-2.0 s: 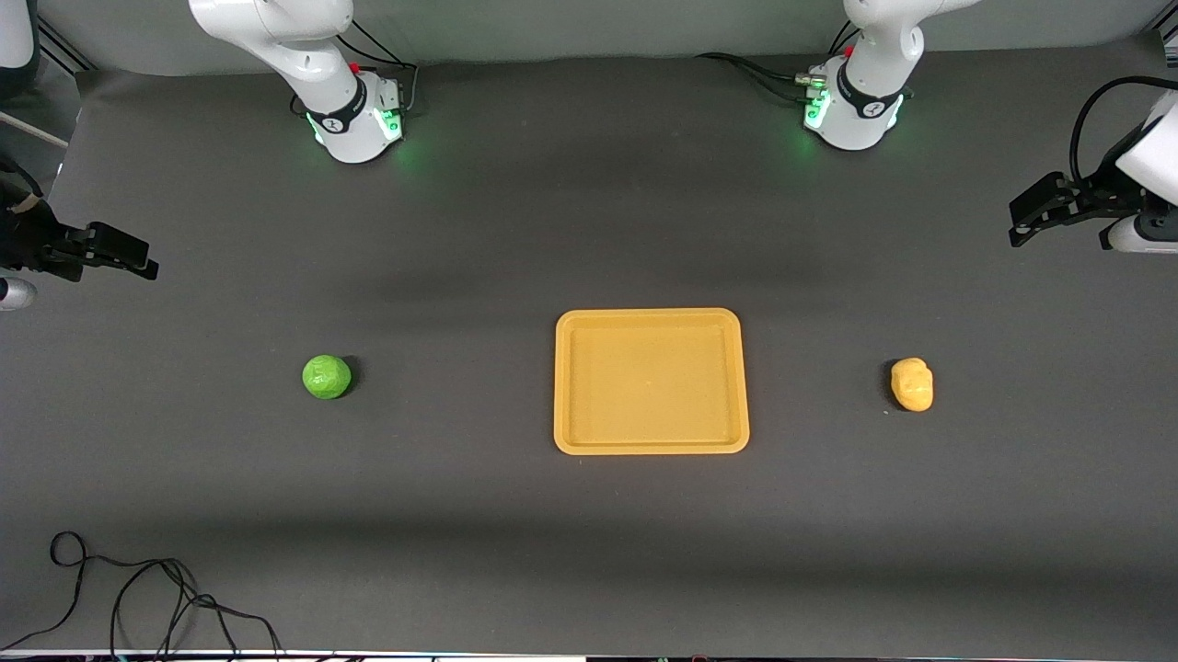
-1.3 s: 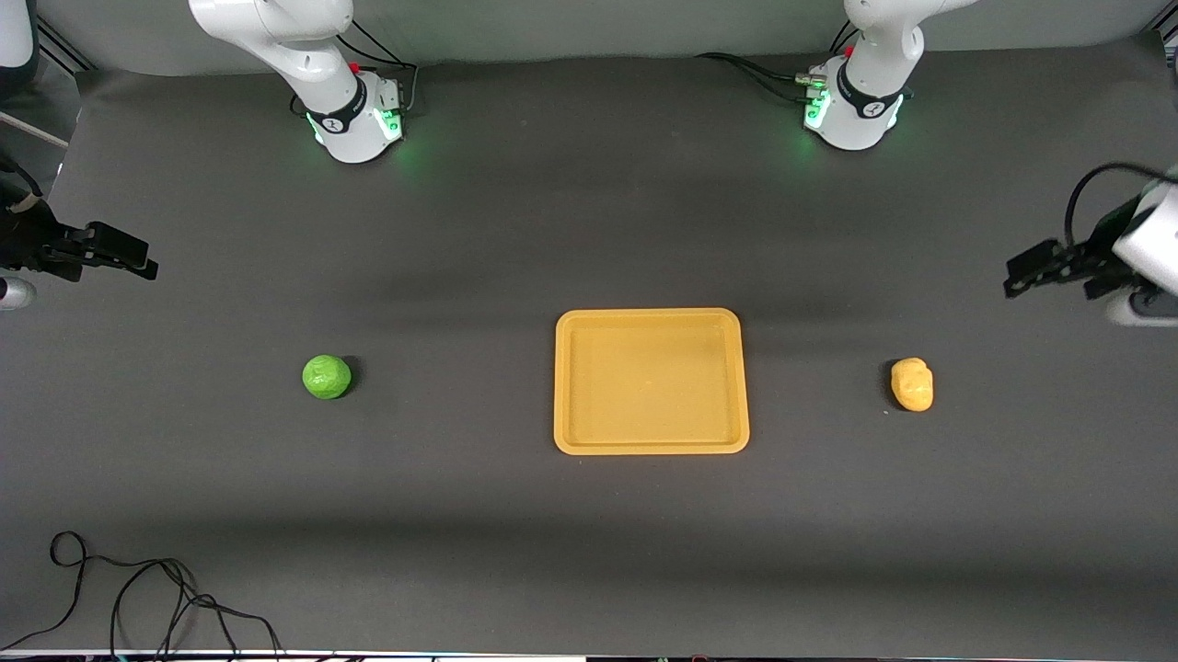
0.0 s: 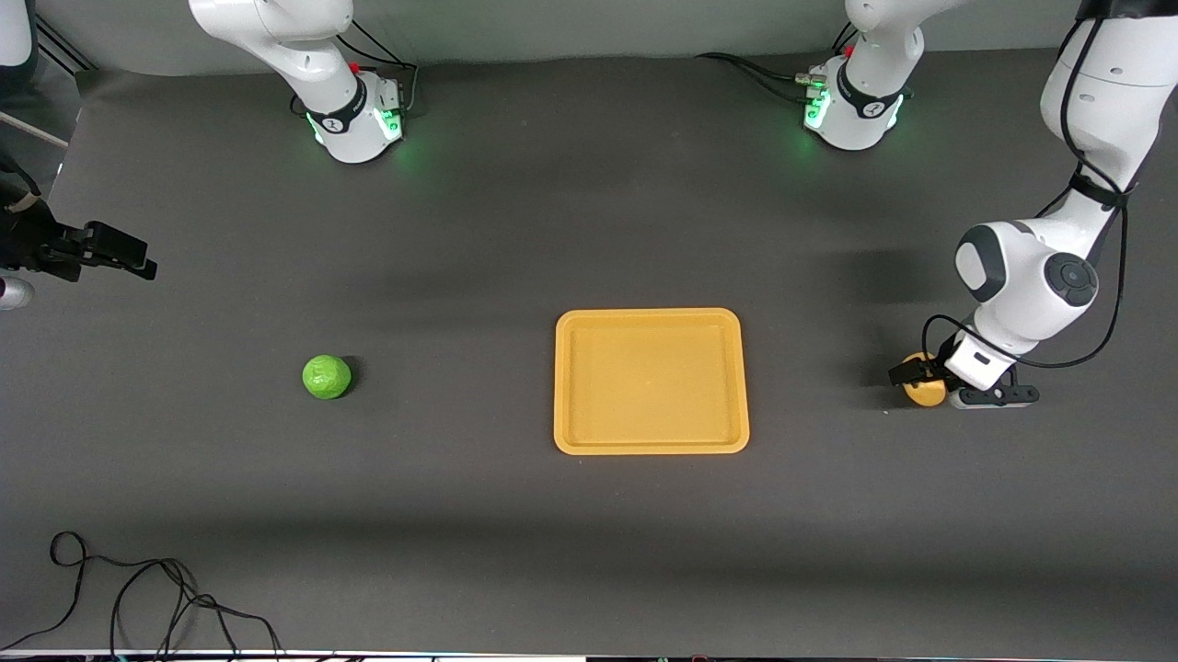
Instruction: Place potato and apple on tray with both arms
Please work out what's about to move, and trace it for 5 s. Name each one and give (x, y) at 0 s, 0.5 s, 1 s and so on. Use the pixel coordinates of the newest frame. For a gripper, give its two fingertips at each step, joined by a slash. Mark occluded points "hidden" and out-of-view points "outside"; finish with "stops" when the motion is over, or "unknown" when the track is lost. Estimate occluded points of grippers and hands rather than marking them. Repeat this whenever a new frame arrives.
yellow potato: (924, 381) (928, 384) (915, 379) (824, 358) (723, 344) hidden hidden (716, 359) stops
robot's left gripper: (903, 389)/(948, 387) (902, 390)/(946, 387) (901, 391)/(933, 389) (792, 366)/(828, 358) (708, 359)/(742, 350) (700, 369)/(732, 360) (694, 370)/(740, 357) (707, 383)/(757, 367) (843, 357)/(906, 343) (987, 285)/(1061, 284) (1019, 263)/(1099, 262)
robot's right gripper: (82, 274)/(151, 273) (82, 274)/(151, 273) (82, 274)/(151, 273) (81, 274)/(150, 273) (82, 277)/(151, 272) (82, 280)/(152, 275) (136, 287)/(206, 278) (181, 318)/(243, 312) (243, 345)/(296, 341) (286, 377)/(334, 374) (295, 377)/(342, 373)

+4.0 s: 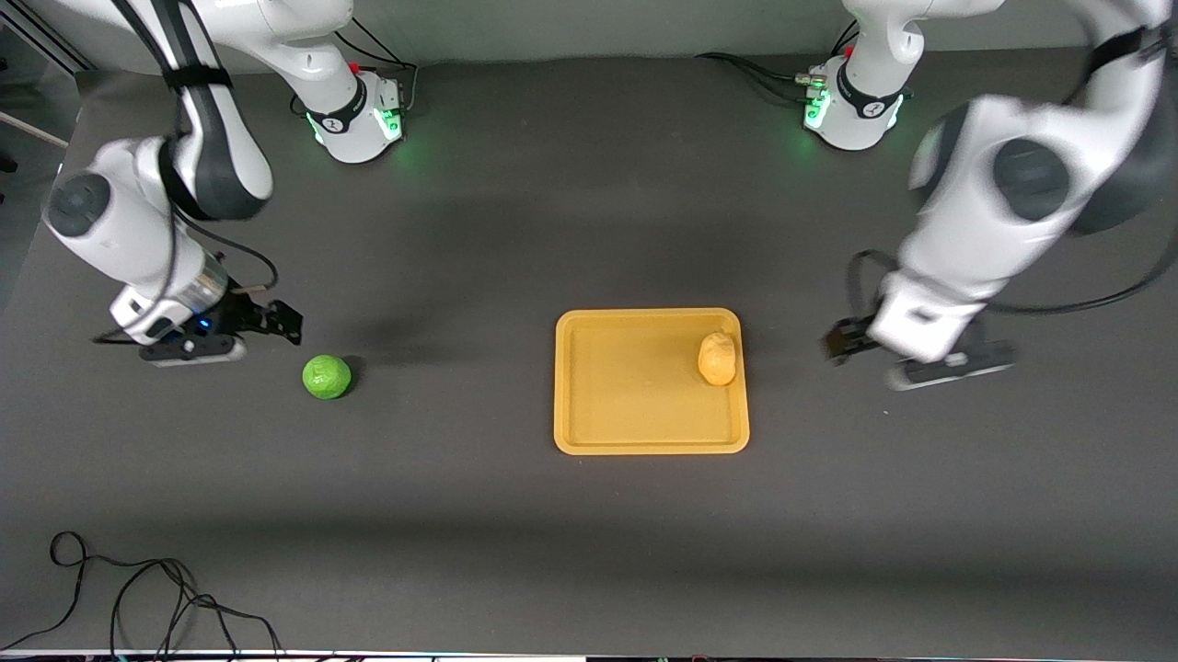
green apple: (326, 377) (326, 377) (326, 377) (298, 375) (265, 372) (380, 362) (541, 342) (629, 341) (637, 362) (636, 369) (634, 374)
robot's left gripper: (834, 360)/(896, 345) (983, 288)/(1057, 286) (1019, 264)/(1098, 263) (1018, 255)/(1103, 255) (1037, 258)/(1121, 258) stops
robot's right gripper: (241, 344)/(294, 339) (285, 377)/(332, 373) (295, 377)/(341, 373) (303, 384)/(340, 380) (243, 374)/(288, 367) (349, 360)/(399, 358) (538, 333)/(585, 338) (608, 342)/(651, 344) (617, 365)/(655, 366) (615, 372)/(653, 373) (612, 373)/(662, 374)

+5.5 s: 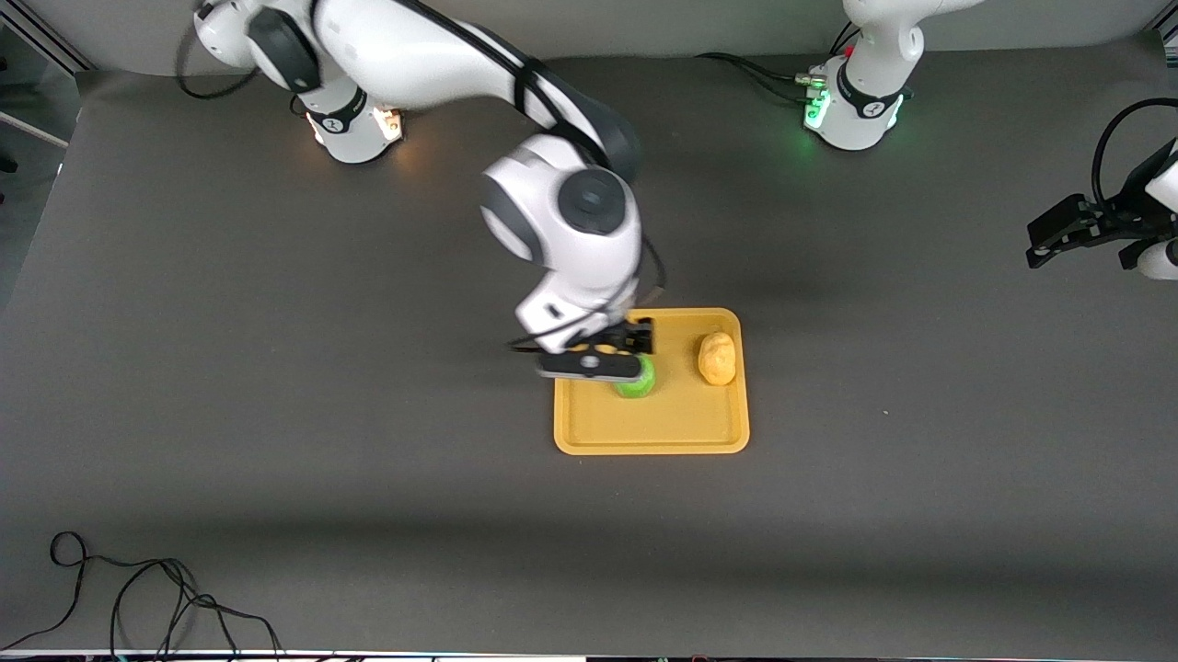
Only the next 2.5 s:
robot's right gripper: (568, 354)/(628, 359) (357, 343)/(430, 341) (155, 302)/(227, 298) (96, 298)/(167, 299) (84, 285)/(155, 287) (101, 276)/(168, 276)

